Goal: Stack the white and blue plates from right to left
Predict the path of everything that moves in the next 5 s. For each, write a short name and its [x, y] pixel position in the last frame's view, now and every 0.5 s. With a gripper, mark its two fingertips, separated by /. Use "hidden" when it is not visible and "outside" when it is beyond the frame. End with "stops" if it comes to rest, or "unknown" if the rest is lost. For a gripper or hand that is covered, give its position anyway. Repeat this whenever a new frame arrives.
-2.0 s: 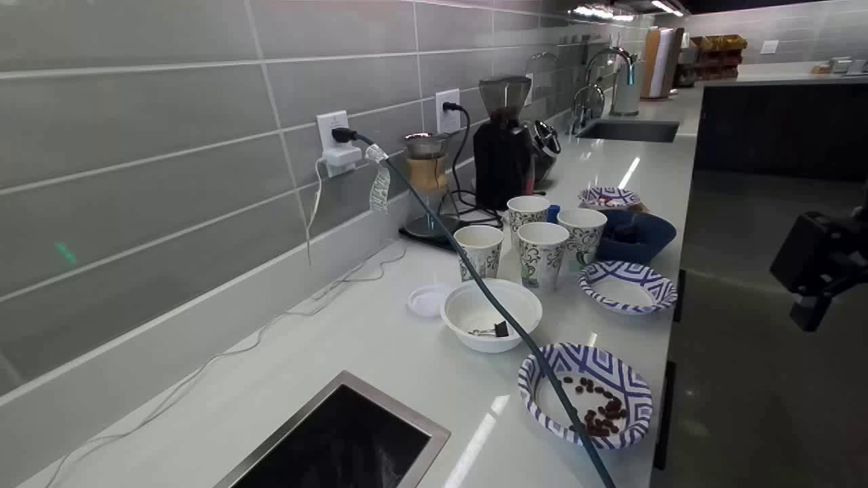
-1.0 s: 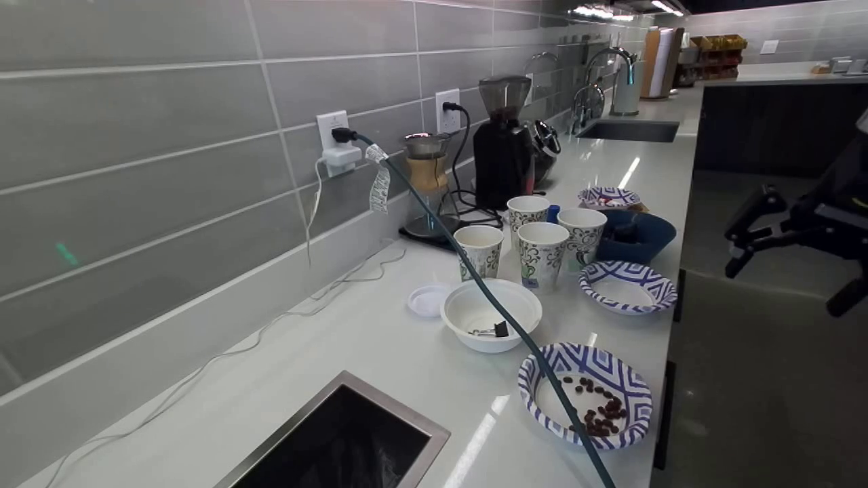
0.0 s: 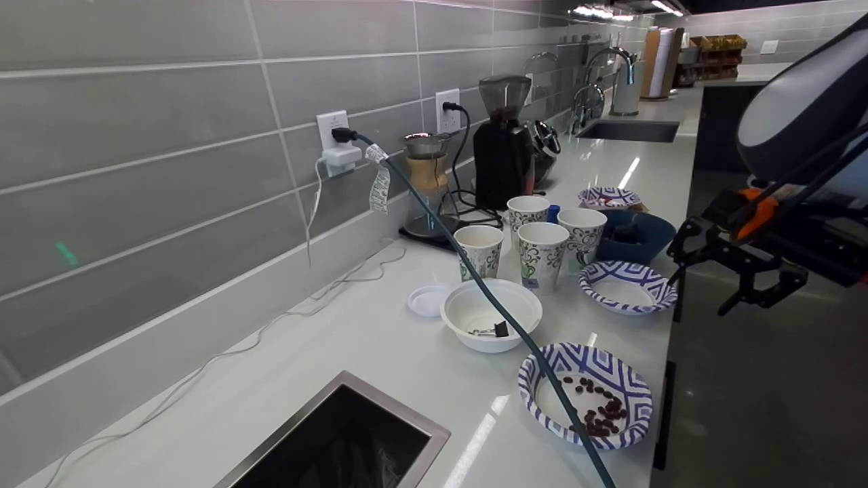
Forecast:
empty white and blue plate: [628, 287] [627, 287] [620, 287] [605, 296] [612, 283] [623, 315] [613, 347] [612, 360] [607, 372] [598, 384] [595, 386]
gripper: [722, 311]/[673, 282] [684, 306]/[669, 296] [661, 297]/[660, 297] [650, 297]/[649, 297] [664, 280]/[663, 279] [680, 308]/[679, 307] [667, 333]/[666, 332] [663, 345]/[662, 344] [661, 348]/[660, 348] [649, 360]/[646, 359] [667, 366]/[631, 353]

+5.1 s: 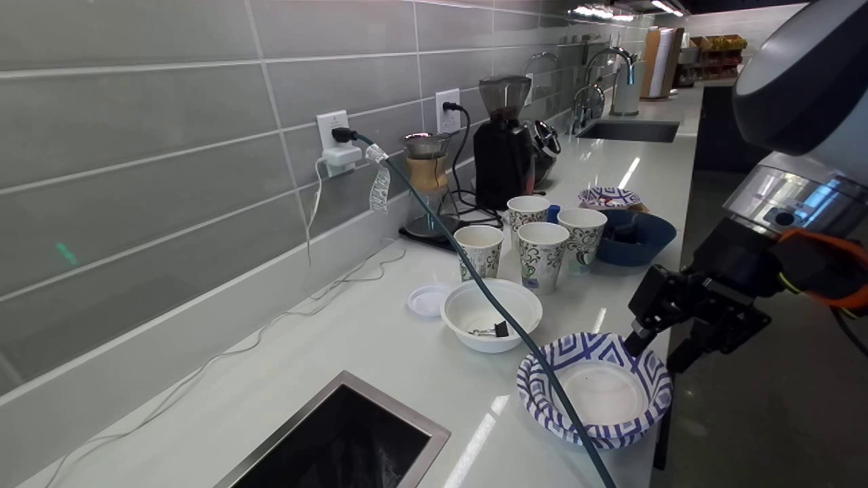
empty white and blue plate: [595, 386] [595, 386] [592, 387] [590, 388] [584, 386] [573, 384] [571, 369] [575, 371] [569, 371] [560, 372] [559, 375]
white and blue plate with coffee beans: [586, 394] [586, 394] [585, 394] [585, 394] [579, 394] [569, 393] [553, 385] [551, 384] [556, 387] stops
gripper: [669, 366]/[630, 351] [667, 361]/[611, 331] [656, 365]/[603, 323] [654, 382]/[603, 339] [648, 384]/[601, 344] [626, 370]/[606, 352] [621, 364]/[620, 363] [628, 369]/[627, 368] [624, 374]/[623, 373] [606, 370]/[605, 370] [610, 375]/[603, 369]

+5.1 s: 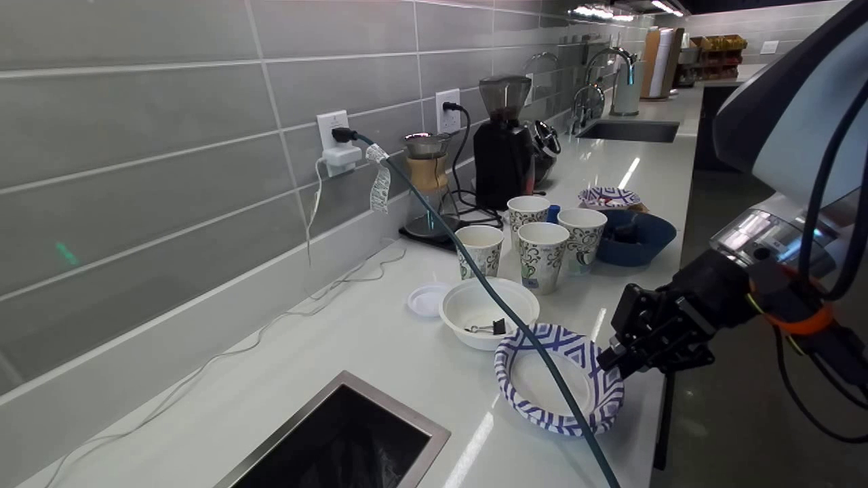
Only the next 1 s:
gripper: [611, 375]/[601, 366] [638, 347]/[600, 319] [689, 289]/[634, 266]

